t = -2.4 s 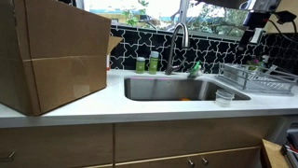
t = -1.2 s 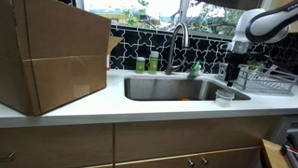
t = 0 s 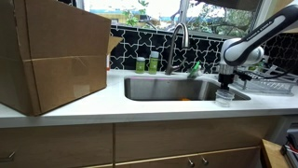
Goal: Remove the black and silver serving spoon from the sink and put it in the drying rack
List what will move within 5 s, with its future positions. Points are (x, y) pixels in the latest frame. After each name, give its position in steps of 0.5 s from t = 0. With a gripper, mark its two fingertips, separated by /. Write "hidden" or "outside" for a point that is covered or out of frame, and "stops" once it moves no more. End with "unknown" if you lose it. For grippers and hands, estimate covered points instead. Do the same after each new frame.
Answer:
black and silver serving spoon: hidden hidden hidden hidden hidden hidden hidden hidden hidden (206, 107) (208, 100)
gripper: (222, 99)/(223, 104) (219, 105)/(220, 110) (214, 110)/(214, 116) (210, 116)/(210, 121) (209, 118)/(208, 121) (207, 119)/(207, 120) (206, 115)/(205, 116) (204, 110)/(204, 111) (201, 109)/(201, 110) (200, 105)/(199, 106) (200, 99)/(199, 100)

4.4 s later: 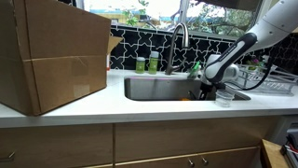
black and silver serving spoon: (206, 108) (207, 102) (210, 93) (212, 90) (212, 90) (212, 90) (213, 86) (216, 76) (220, 66) (223, 59) (225, 51)
gripper: (200, 106)/(199, 107) (200, 101)/(199, 102) (202, 91)/(201, 92) (203, 87)/(202, 88) (203, 87)/(202, 88) (203, 87)/(202, 88) (203, 85)/(202, 86) (208, 74)/(206, 74) (212, 59)/(210, 60) (219, 45)/(217, 45) (219, 44)/(217, 44)

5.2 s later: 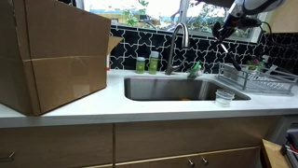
black and silver serving spoon: (226, 48) (233, 39) (236, 38) (237, 40) (237, 42) (237, 45) (236, 49) (235, 52) (234, 56) (233, 59) (232, 59)
gripper: (219, 44)/(217, 44) (228, 34)/(226, 34) (232, 32)/(230, 32) (235, 34)/(232, 35) (235, 36)/(232, 36) (234, 39)/(232, 39) (233, 42)/(231, 42) (233, 46)/(230, 46) (231, 50)/(229, 51) (231, 52)/(228, 53) (234, 53)/(228, 55)

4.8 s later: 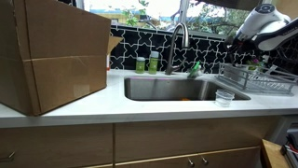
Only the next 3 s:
gripper: (232, 53)/(228, 54) (237, 52)/(226, 55) (241, 48)/(228, 52) (246, 36)/(234, 37) (250, 19)/(240, 16) (253, 9)/(243, 7) (257, 8)/(245, 13)

